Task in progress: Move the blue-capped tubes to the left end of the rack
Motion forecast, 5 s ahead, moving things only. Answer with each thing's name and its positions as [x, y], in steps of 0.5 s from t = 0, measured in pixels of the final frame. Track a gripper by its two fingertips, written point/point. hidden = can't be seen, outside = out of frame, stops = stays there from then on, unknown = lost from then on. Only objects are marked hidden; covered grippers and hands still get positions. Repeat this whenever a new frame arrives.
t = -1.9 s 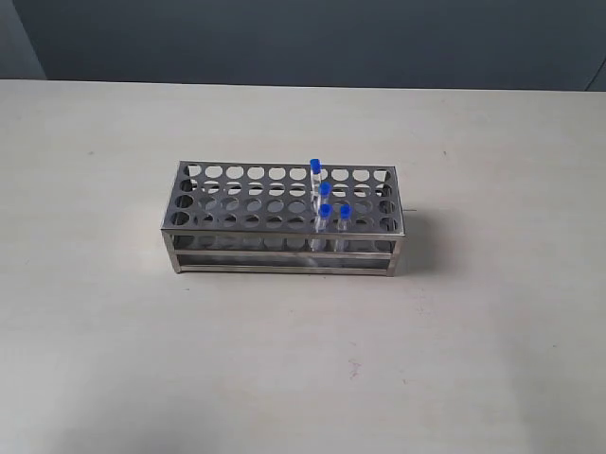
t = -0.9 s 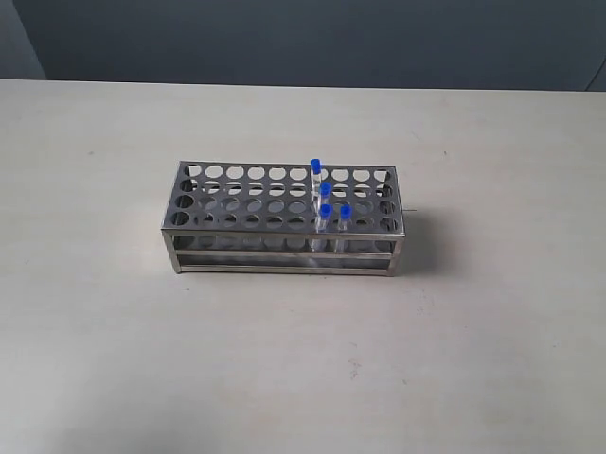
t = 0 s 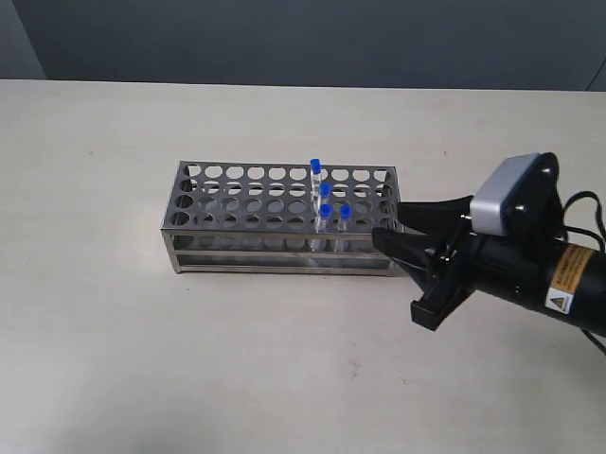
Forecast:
blue-capped clear tube: [342, 235] [342, 235] [342, 235] [341, 234] [346, 213] [325, 141] [261, 87] [208, 127] [196, 160] [195, 177] [196, 187]
robot's right gripper: [376, 237]/[400, 211] [342, 228]/[366, 201] [336, 225]/[358, 200] [333, 221]/[344, 208] [337, 213]/[346, 206] [350, 101]/[361, 91] [214, 59]/[224, 48] [186, 111]/[195, 103] [173, 146]/[182, 138] [165, 169]/[187, 146] [233, 35]/[261, 15]

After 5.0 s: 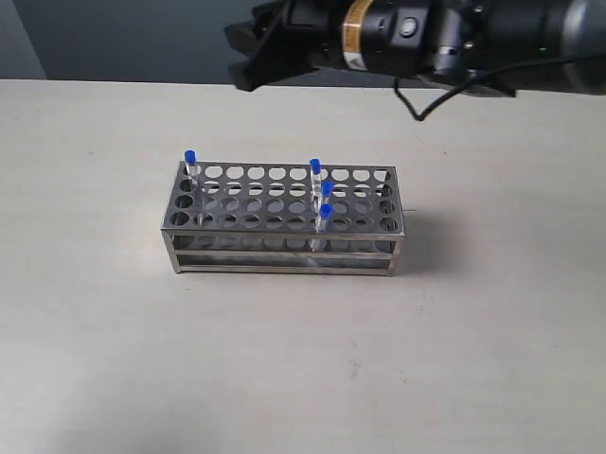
blue-capped clear tube: [319, 235] [319, 235] [319, 235] [319, 235] [319, 234] [307, 208] [242, 124] [183, 159] [190, 174] [194, 189] [195, 201]
robot's right gripper: [233, 35]/[261, 15] [317, 164]/[340, 147] [316, 208]/[337, 191] [306, 221]/[327, 206] [310, 218]/[328, 207] [312, 202]/[322, 195] [201, 106]/[212, 96] [163, 136]/[173, 126] [177, 161]/[186, 152] [179, 170]/[199, 150] [203, 77]/[228, 56]

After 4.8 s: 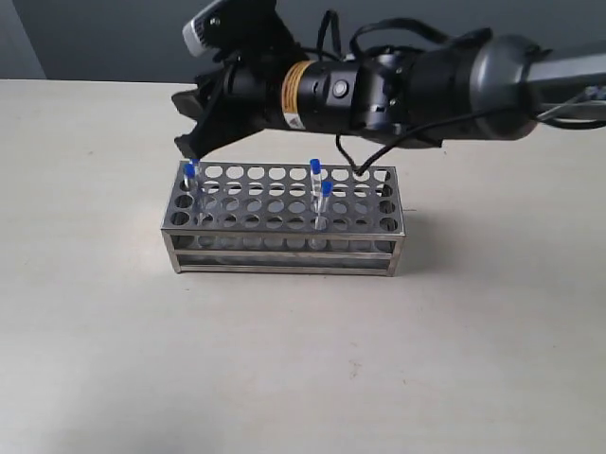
blue-capped clear tube: [321, 217] [321, 217] [321, 215] [321, 212] [311, 182] [285, 108] [253, 104] [218, 147] [183, 190] [186, 198] [188, 206]
robot's right gripper: [176, 105]/[199, 85] [301, 127]/[325, 110] [310, 185]/[331, 171] [311, 202]/[332, 189] [316, 192]/[326, 187] [304, 69]/[315, 61] [187, 103]/[198, 93] [171, 154]/[181, 144] [163, 179]/[175, 165] [174, 87]/[201, 61] [302, 58]/[331, 40]

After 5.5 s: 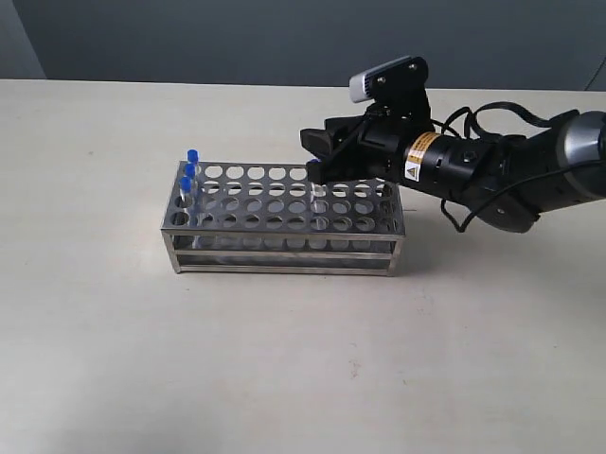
blue-capped clear tube: [317, 196] [316, 196] [316, 197] [316, 196] [319, 194] [307, 141] [227, 136] [182, 171] [182, 177] [178, 168] [179, 171]
robot's right gripper: [302, 138]/[326, 126] [299, 148]/[323, 136] [296, 143]/[320, 131] [291, 168]/[313, 155] [306, 175]/[314, 170] [304, 123]/[313, 118] [159, 122]/[169, 113] [155, 154]/[164, 146] [152, 164]/[161, 155] [149, 158]/[157, 149] [149, 146]/[157, 137]

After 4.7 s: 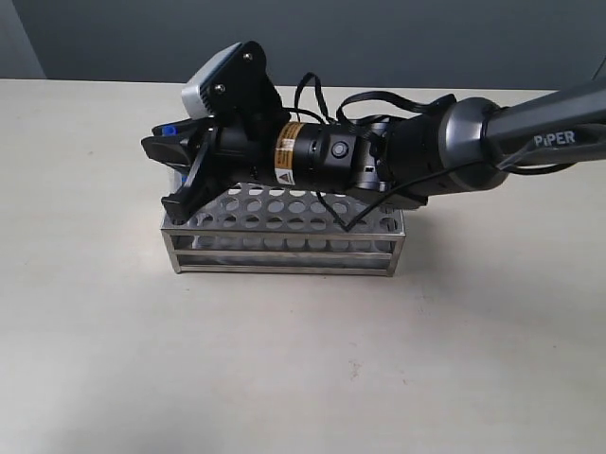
blue-capped clear tube: [177, 166] [180, 179] [184, 205] [186, 225] [187, 229] stops
robot's right gripper: [146, 146]/[155, 136] [150, 148]/[158, 139] [156, 189]/[164, 180] [152, 210]/[164, 195] [136, 179]/[154, 155] outside outside outside [580, 328]/[580, 328] outside outside

